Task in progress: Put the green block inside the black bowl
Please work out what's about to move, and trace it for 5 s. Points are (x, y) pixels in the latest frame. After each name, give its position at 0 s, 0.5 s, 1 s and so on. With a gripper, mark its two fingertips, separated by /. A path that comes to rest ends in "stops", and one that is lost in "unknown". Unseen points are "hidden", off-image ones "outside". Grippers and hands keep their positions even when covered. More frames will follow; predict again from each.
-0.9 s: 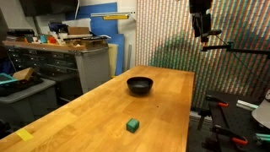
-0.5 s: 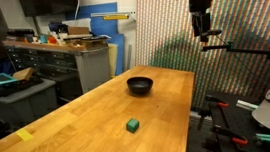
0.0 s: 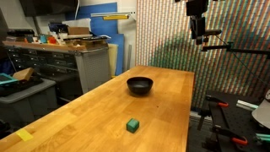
green block: (132, 125) (132, 125) (132, 125) (132, 125) (132, 125) (132, 125) (132, 125) (132, 125) (133, 126) (133, 118) (134, 107)
gripper: (194, 39)/(198, 44) (178, 51)/(177, 59) (163, 66)/(155, 75) (144, 85)/(131, 96) (133, 99)/(119, 111) (132, 110)/(117, 123) (133, 113)/(119, 126) (137, 116)/(123, 130) (137, 123)/(130, 131) (136, 122)/(130, 129) (138, 104)/(131, 110)

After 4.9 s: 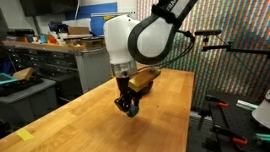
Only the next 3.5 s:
green block: (133, 111) (137, 97) (140, 84) (144, 72) (140, 78) (137, 83) (136, 86) (136, 86)
gripper: (136, 110)/(130, 116) (141, 87)/(135, 92) (146, 74)/(140, 77) (147, 72)/(141, 75) (143, 79)/(137, 81) (140, 84)/(134, 86) (142, 81)/(131, 86) (142, 73)/(130, 79)

